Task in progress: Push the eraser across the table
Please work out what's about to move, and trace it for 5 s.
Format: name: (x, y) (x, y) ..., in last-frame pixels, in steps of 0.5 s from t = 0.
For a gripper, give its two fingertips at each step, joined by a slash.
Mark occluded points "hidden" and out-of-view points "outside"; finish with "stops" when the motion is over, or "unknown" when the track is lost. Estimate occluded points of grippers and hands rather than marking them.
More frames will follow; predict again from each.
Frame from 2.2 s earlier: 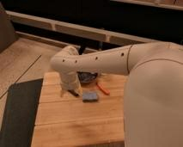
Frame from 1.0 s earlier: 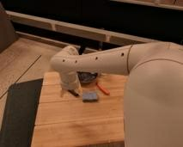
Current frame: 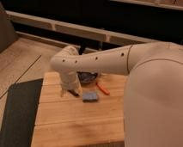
robot's right gripper: (63, 97)/(81, 95) (62, 85)/(79, 80) (65, 77)/(81, 71) (69, 82)/(84, 75) (63, 84)/(77, 78) (63, 88)/(77, 82) (63, 87)/(77, 81) (65, 90)/(78, 83) (65, 89)/(77, 81) (64, 92)/(75, 84) (66, 92)/(76, 84)

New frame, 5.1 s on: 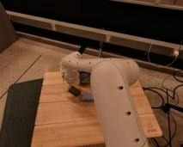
black eraser: (73, 90) (73, 90) (73, 90) (73, 90) (73, 90) (70, 90) (63, 90) (56, 90) hidden hidden hidden
robot's right gripper: (66, 92)/(76, 84) (67, 92)/(77, 83) (66, 94)/(76, 85) (67, 95)/(76, 86) (71, 91)/(74, 88) (68, 91)/(68, 90) (60, 90)/(61, 90) (53, 91)/(53, 90) (41, 92)/(41, 91) (30, 91)/(31, 89) (30, 91)/(31, 89)

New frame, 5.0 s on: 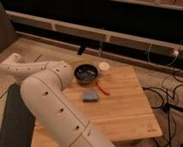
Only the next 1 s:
robot's right gripper: (30, 91)/(31, 89) (30, 91)/(31, 89) (28, 96)/(33, 85)

